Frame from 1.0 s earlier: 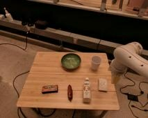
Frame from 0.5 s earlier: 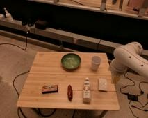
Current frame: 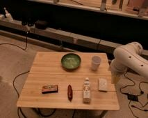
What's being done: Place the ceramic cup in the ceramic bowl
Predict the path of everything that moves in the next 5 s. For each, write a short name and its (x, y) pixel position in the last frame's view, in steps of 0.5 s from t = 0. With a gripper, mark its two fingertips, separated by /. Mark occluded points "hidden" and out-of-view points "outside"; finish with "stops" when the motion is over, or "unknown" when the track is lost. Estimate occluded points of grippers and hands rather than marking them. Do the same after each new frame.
translucent white cup: (96, 63) (96, 63) (96, 63) (96, 63) (96, 63) (96, 63) (96, 63) (96, 63) (96, 63) (96, 61) (92, 55)
robot's right gripper: (114, 83)/(110, 70) (114, 83)/(110, 70) (114, 83)/(110, 70) (112, 80)/(108, 67) (109, 73)/(104, 61) (108, 70)/(102, 58) (103, 70)/(98, 59) (103, 69)/(97, 59) (100, 68)/(98, 64) (100, 65)/(99, 64) (97, 57)/(96, 56)

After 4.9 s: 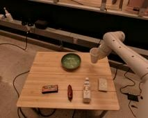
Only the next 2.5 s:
translucent white cup: (95, 55) (84, 51) (75, 49) (75, 53) (74, 57) (73, 59)
robot's right gripper: (98, 59)/(98, 58) (87, 53)/(86, 52) (79, 53)/(78, 53) (80, 59)/(77, 57) (82, 63)/(75, 55) (80, 65)/(71, 55)

